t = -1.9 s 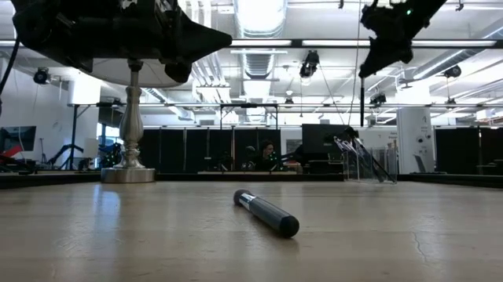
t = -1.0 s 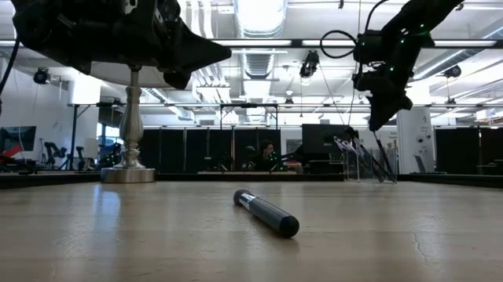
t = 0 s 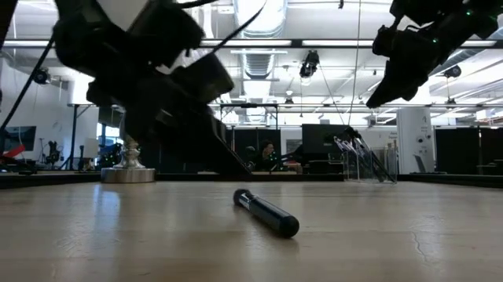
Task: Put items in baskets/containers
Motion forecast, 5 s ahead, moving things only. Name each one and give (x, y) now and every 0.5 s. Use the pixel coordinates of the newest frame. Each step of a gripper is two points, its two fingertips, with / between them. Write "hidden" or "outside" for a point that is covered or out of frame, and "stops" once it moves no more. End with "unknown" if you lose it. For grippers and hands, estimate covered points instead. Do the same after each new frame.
thick black makeup brush: (266, 213) (277, 219) (288, 224) (299, 230) (299, 230) (303, 230) (321, 202) (340, 174) (338, 146) (338, 127) (340, 122)
robot's left gripper: (246, 177)/(245, 176) (238, 193)/(233, 193) (244, 198)/(239, 198) (241, 189)/(241, 189) (254, 176)/(247, 173) (252, 198)/(241, 200) (262, 215)/(261, 215) (277, 145)/(277, 145) (285, 110)/(285, 110) (291, 98)/(291, 98) (293, 95)/(293, 95)
robot's right gripper: (369, 106)/(369, 106) (369, 108)/(369, 108) (367, 105)/(367, 106) (366, 109)/(366, 109) (369, 115)/(369, 116) (368, 115)/(368, 115) (366, 113)/(366, 113) (357, 108)/(357, 108) (364, 93)/(360, 101) (324, 94)/(318, 109) (295, 110)/(293, 119)

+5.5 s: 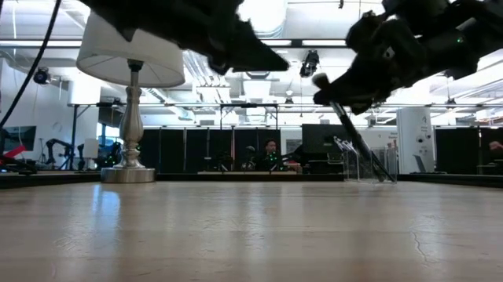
thick black makeup brush: (343, 118) (365, 107) (370, 125) (370, 139) (369, 152) stops
robot's left gripper: (286, 67)/(286, 67) (223, 67)/(223, 67) (200, 68)/(200, 68) (173, 76)/(173, 76) (154, 73)/(154, 73) (134, 67)/(134, 67) (132, 72)/(132, 72) (134, 69)/(134, 69) (134, 86)/(134, 86) stops
robot's right gripper: (313, 101)/(312, 102) (347, 94)/(347, 94) (353, 113)/(354, 113) (355, 125)/(357, 125) (356, 122)/(359, 122) (366, 89)/(366, 90) (389, 62)/(389, 62) (383, 64)/(383, 64) (387, 71)/(387, 71) (382, 92)/(382, 92) (381, 96)/(381, 96)

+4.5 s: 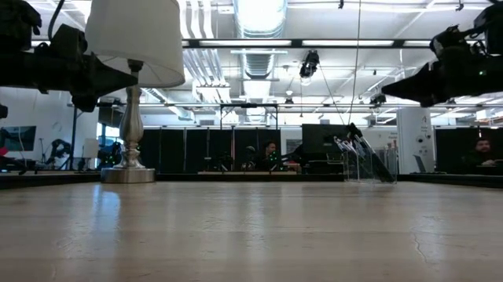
robot's right gripper: (383, 91)/(383, 91) (381, 96)/(381, 96) (380, 111)/(380, 111) (380, 115)/(380, 115) stops

